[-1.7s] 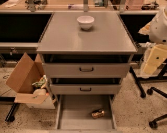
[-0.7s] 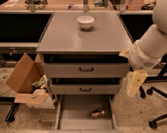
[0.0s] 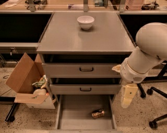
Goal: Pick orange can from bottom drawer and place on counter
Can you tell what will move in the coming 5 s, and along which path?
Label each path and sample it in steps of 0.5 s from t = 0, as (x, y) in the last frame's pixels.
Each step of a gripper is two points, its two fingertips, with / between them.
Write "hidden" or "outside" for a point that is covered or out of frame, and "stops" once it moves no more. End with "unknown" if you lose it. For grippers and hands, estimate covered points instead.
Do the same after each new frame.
robot gripper: (112, 69)/(124, 107) (111, 77)/(122, 111) (109, 82)/(119, 114) (106, 87)/(116, 117) (104, 92)/(112, 120) (100, 97)/(108, 123) (98, 99)/(105, 124) (96, 101)/(103, 124) (97, 101)/(103, 123) (98, 101)/(103, 122) (99, 102)/(103, 122)

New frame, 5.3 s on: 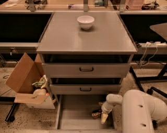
orange can: (98, 114) (98, 114) (98, 114) (98, 114) (99, 113) (101, 110) (101, 108) (102, 107) (103, 104) (105, 101) (105, 99)
robot gripper: (99, 103)/(103, 123) (99, 104)/(102, 123) (99, 107)/(101, 122) (98, 109)/(100, 119) (100, 108)/(101, 117) (102, 105)/(103, 114) (102, 103)/(103, 112) (103, 102)/(104, 112) (104, 98)/(106, 109) (106, 95)/(108, 106) (106, 94)/(108, 104)

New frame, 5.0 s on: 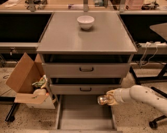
orange can: (105, 99) (109, 89) (110, 81) (110, 74) (111, 63) (110, 57) (108, 46) (105, 38) (103, 33) (102, 32) (101, 32)
robot gripper: (106, 94)/(108, 104) (110, 82)/(112, 94) (111, 75)/(113, 87) (112, 67)/(113, 80) (112, 55)/(114, 69) (112, 49)/(114, 64) (110, 38)/(112, 53) (106, 30)/(108, 45) (105, 26)/(106, 39) (104, 25)/(105, 38) (104, 25)/(103, 38)

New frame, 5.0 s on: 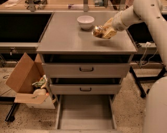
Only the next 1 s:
orange can: (101, 32) (103, 32) (105, 31)
robot gripper: (104, 25)/(103, 38) (106, 24)/(104, 39) (109, 19)/(105, 44)

